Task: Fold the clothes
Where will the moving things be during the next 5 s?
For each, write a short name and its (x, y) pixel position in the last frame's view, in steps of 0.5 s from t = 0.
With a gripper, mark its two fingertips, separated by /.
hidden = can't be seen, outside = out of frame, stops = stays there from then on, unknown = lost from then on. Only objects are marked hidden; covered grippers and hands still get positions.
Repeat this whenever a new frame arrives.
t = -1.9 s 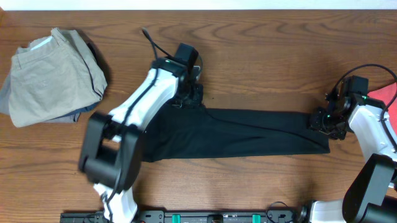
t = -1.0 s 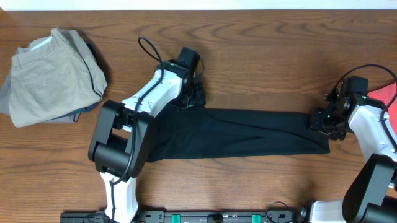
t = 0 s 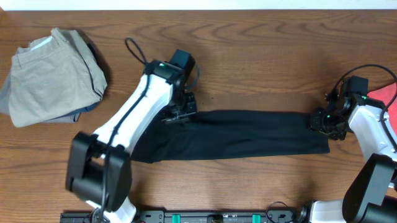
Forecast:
robot's left gripper: (184, 122)/(185, 122) (171, 141)/(186, 140) (145, 121)/(163, 116) (153, 133)/(162, 131) (151, 133)/(157, 131) (151, 133)/(157, 131) (151, 133)/(157, 131) (145, 132)/(156, 129) (135, 126)/(148, 120) (134, 126)/(148, 120) (127, 127)/(141, 120)
robot's right gripper: (308, 126)/(319, 131) (308, 126)/(319, 131) (308, 126)/(319, 131) (311, 133)/(327, 140) (312, 143)/(327, 149) (316, 149)/(318, 150) (336, 133)/(339, 135) (326, 129)/(343, 139) (316, 127)/(336, 136) (318, 132)/(318, 132) (315, 116)/(315, 116)

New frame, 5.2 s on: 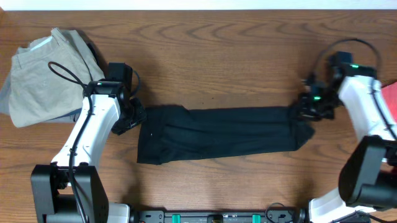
black garment: (220, 132) (209, 133) (207, 133) (207, 133) (209, 133) (213, 133) (192, 129) (184, 126) (206, 128) (212, 129) (213, 128)
robot's left gripper: (127, 127)/(141, 120) (127, 127)/(141, 121) (127, 128)/(141, 122) (125, 128)/(145, 119) (142, 139)/(163, 133) (164, 140)/(165, 139) (141, 130)/(141, 130) (150, 109)/(151, 109) (227, 123)/(228, 123) (230, 122)/(241, 122) (177, 88)/(188, 86)
robot's right gripper: (293, 118)/(293, 118) (252, 124)/(252, 124) (229, 125)/(245, 124) (241, 124)/(259, 122) (246, 121)/(266, 120) (247, 121)/(266, 120) (267, 118)/(286, 118) (287, 115)/(307, 117) (287, 117)/(308, 118) (285, 117)/(306, 119) (245, 119)/(257, 117)

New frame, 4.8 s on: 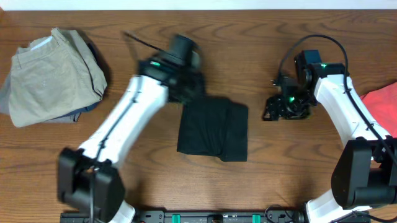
black garment: (213, 128) (213, 128) (213, 128) (217, 123) (220, 118) (224, 113) (227, 108) (284, 89) (338, 73) (381, 66) (381, 91)
robot's left gripper: (195, 93)/(206, 92) (181, 102)/(192, 100) (179, 112)/(189, 112) (164, 106)/(175, 105) (153, 97)/(166, 95) (153, 98)/(166, 96) (152, 101)/(165, 99) stops
robot's right gripper: (263, 118)/(279, 117) (224, 132)/(233, 127) (223, 144)/(233, 138) (231, 139)/(246, 134) (248, 121)/(269, 116) (223, 132)/(230, 129) (256, 110)/(256, 110) (371, 87)/(371, 87) outside outside outside

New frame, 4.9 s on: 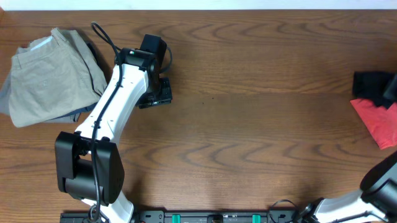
black garment: (380, 89) (382, 100) (382, 98) (381, 99) (381, 103) (381, 103) (381, 107) (381, 105) (381, 104) hidden (381, 104)
robot's left gripper: (151, 103)/(164, 102) (151, 103)/(164, 102) (151, 103)/(164, 101) (151, 103)/(164, 101) (151, 102)/(165, 100) (151, 102)/(165, 100) (151, 102)/(165, 100) (151, 102)/(165, 100) (136, 111)/(150, 109) (120, 129)/(135, 125) (110, 135)/(141, 124)
robot's right gripper: outside outside outside outside outside outside (394, 135)/(394, 136) outside (325, 79)/(332, 80) (288, 108)/(302, 109) (268, 123)/(299, 125)

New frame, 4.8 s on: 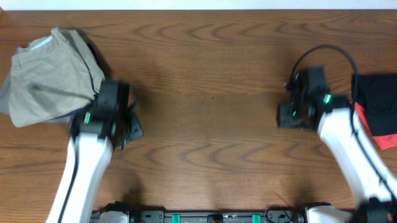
robot's left gripper: (119, 134)/(135, 129) (106, 137)/(137, 125) (106, 137)/(137, 125) (106, 137)/(137, 125) (106, 137)/(137, 125) (106, 137)/(137, 125) (106, 137)/(137, 125) (106, 137)/(137, 125) (106, 137)/(137, 125) (101, 142)/(134, 133) (98, 124)/(132, 121)
robot's right gripper: (277, 118)/(292, 118) (270, 139)/(300, 141) (270, 140)/(300, 143) (282, 140)/(314, 146) (302, 108)/(337, 114) (300, 120)/(334, 123) (296, 123)/(331, 124) stops

